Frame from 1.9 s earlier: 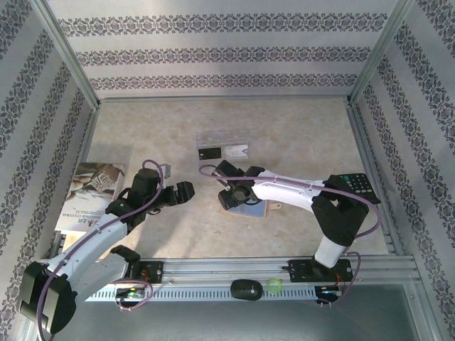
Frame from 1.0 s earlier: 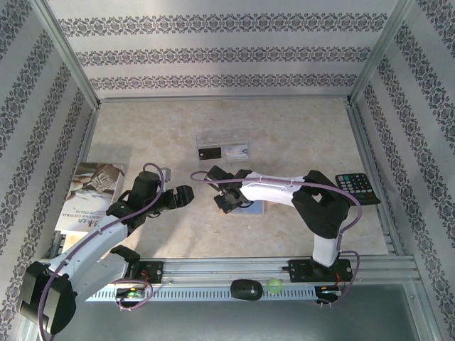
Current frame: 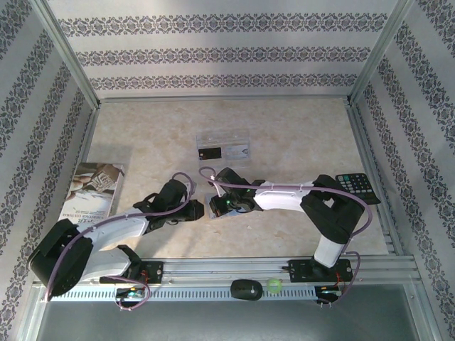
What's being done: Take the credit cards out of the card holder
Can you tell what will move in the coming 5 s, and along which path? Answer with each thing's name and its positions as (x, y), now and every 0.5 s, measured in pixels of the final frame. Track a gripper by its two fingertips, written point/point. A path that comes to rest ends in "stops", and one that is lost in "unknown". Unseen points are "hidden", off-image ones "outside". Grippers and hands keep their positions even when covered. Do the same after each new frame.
robot's right gripper: (211, 208)/(211, 208) (210, 206)/(210, 206) (209, 205)/(209, 205) (214, 207)/(214, 207) (233, 195)/(240, 196) (226, 208)/(227, 208) (227, 200)/(231, 200) (215, 205)/(217, 205) stops

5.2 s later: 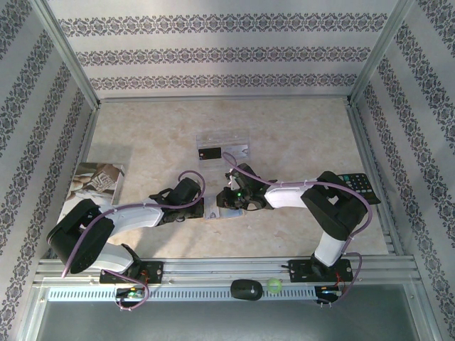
robot's left gripper: (200, 202)/(200, 202) (201, 201)/(201, 201) (200, 201)/(201, 201) (200, 201)/(201, 201) (200, 201)/(201, 201) (200, 201)/(201, 201) (196, 196)/(199, 196) (214, 198)/(215, 198) (215, 200)/(215, 200) (214, 200)/(216, 200) (211, 200)/(212, 200)
robot's right gripper: (215, 204)/(217, 204) (215, 205)/(218, 206) (218, 205)/(220, 205) (216, 205)/(219, 206) (218, 206)/(218, 206) (226, 205)/(226, 205) (226, 206)/(226, 206) (226, 206)/(226, 206) (223, 204)/(227, 205) stops

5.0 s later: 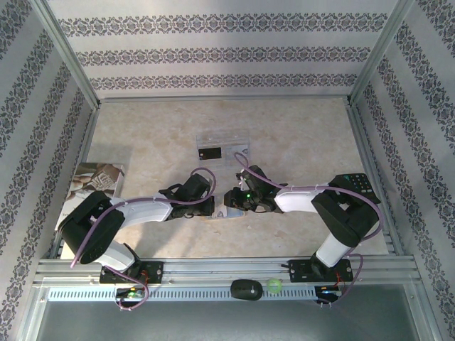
white credit card: (220, 206) (221, 204) (231, 199) (232, 158) hidden hidden hidden hidden hidden hidden hidden
robot's left gripper: (211, 200)/(212, 200) (213, 199)/(214, 199) (212, 199)/(214, 199) (201, 184)/(214, 184) (174, 185)/(197, 181) (165, 188)/(188, 183) (166, 191)/(189, 185) (166, 194)/(189, 188) (165, 193)/(187, 187) stops
robot's right gripper: (222, 203)/(226, 204) (221, 203)/(222, 203) (231, 199)/(232, 199) (231, 156)/(231, 156) (231, 149)/(231, 148) (243, 131)/(244, 131) (255, 124)/(255, 124) (247, 136)/(247, 136) (244, 134)/(244, 134) (230, 154)/(230, 154) (228, 154)/(228, 154)

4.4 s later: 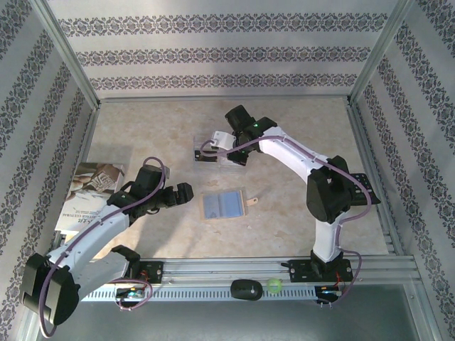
robot's left gripper: (164, 193)/(186, 186) (163, 194)/(186, 187) (163, 195)/(186, 188) (163, 195)/(186, 188) (163, 195)/(186, 188) (162, 189)/(183, 182) (156, 192)/(177, 184) (157, 195)/(177, 188) (169, 197)/(179, 193) (189, 201)/(193, 200) (203, 199)/(203, 199)
robot's right gripper: (230, 155)/(230, 155) (227, 153)/(227, 153) (229, 154)/(229, 154) (231, 156)/(231, 156) (226, 151)/(227, 144) (209, 150)/(215, 143) (203, 214)/(209, 208) (203, 214)/(207, 210) (206, 210)/(206, 210) (209, 206)/(209, 206) (211, 207)/(212, 207)

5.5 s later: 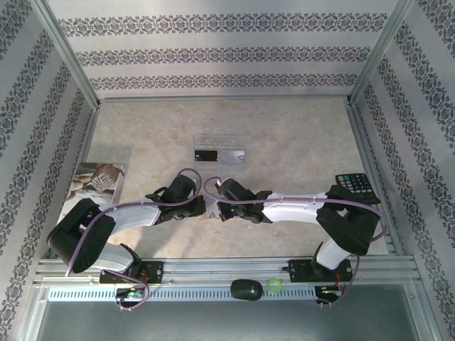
robot's right gripper: (219, 206)/(219, 206) (232, 196)/(238, 195) (212, 202)/(215, 202) (216, 206)/(219, 206) (217, 205)/(219, 205) (216, 205)/(216, 205) (220, 205)/(220, 205) (225, 204)/(225, 204) (221, 205)/(221, 205) stops

